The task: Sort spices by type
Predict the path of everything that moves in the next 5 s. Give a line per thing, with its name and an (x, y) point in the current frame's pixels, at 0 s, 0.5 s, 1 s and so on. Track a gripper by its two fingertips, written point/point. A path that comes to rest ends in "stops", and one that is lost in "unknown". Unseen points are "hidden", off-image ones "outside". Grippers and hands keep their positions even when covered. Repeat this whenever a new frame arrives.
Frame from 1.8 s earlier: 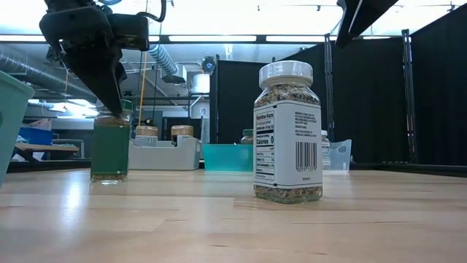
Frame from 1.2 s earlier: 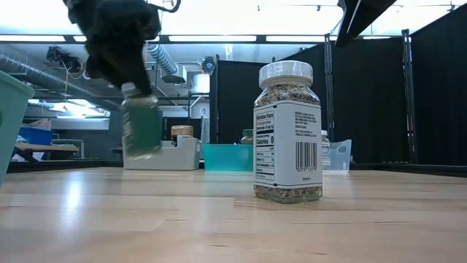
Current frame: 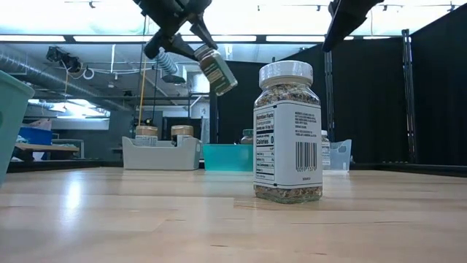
green-capped spice jar: (216, 70) (218, 82) (221, 93) (223, 107) (224, 122) (225, 131) (225, 139) (224, 147) (222, 149) stops
robot's left gripper: (202, 59)/(214, 49) (205, 61)/(216, 50) (217, 80)/(228, 73) (222, 101)/(233, 98) (223, 112)/(230, 110) (225, 120)/(229, 118) (226, 125)/(227, 123) (226, 135)/(227, 134) (225, 137)/(226, 137) (225, 126)/(226, 125) (232, 55)/(233, 48)
robot's right gripper: (331, 43)/(327, 54) (323, 50)/(322, 59) (320, 49)/(320, 59) (318, 48)/(319, 59) (317, 48)/(319, 58) (312, 50)/(316, 60) (311, 49)/(316, 60) (311, 50)/(316, 60) (311, 49)/(316, 60) (310, 49)/(316, 60) (304, 37)/(308, 52)

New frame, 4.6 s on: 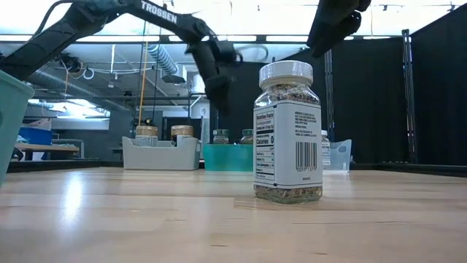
white-capped spice jar: (287, 133) (287, 133) (287, 133) (287, 133) (287, 133) (287, 133) (287, 133) (282, 117) (275, 96) (274, 83) (293, 101)
robot's left gripper: (227, 117)/(229, 116) (230, 36)/(230, 26) outside outside outside outside outside outside outside outside outside
robot's right gripper: (310, 49)/(316, 60) (299, 27)/(301, 44) outside/(255, 11) outside/(237, 22) (276, 12)/(245, 43) (278, 102)/(246, 107) (286, 141)/(256, 137) (278, 143)/(262, 139) (248, 61)/(248, 70) (267, 91)/(274, 93) (287, 107)/(299, 107)

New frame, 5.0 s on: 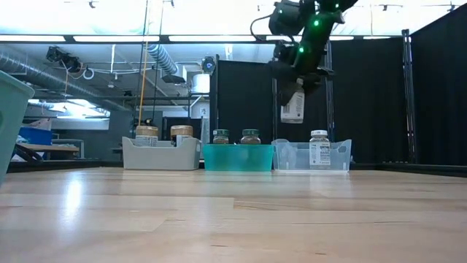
white-capped spice jar: (293, 101) (296, 103) (298, 107) (297, 125) (291, 137) (288, 140) (286, 144) (286, 147) stops
robot's right gripper: (287, 107)/(299, 107) (294, 108)/(308, 109) (292, 112)/(304, 114) (293, 122)/(300, 123) (288, 146)/(293, 145) (285, 147)/(287, 147) (282, 146)/(284, 146) (283, 156)/(284, 156) (286, 158)/(287, 158) (287, 148)/(289, 148) (296, 88)/(297, 94)

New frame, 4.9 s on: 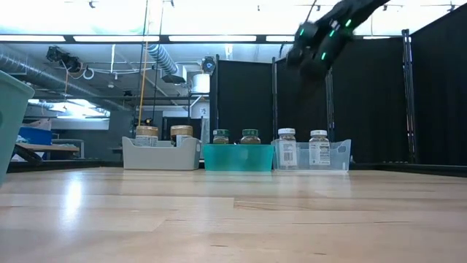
robot's left gripper: outside outside outside outside outside outside outside (90, 12)/outside (79, 2)/outside outside outside
robot's right gripper: (295, 108)/(296, 111) (322, 24)/(324, 33) outside/(353, 8) outside outside (373, 13)/(357, 42) (371, 22)/(356, 51) (368, 50)/(354, 75) (362, 94)/(352, 110) (376, 70)/(353, 90) (376, 77)/(354, 95)

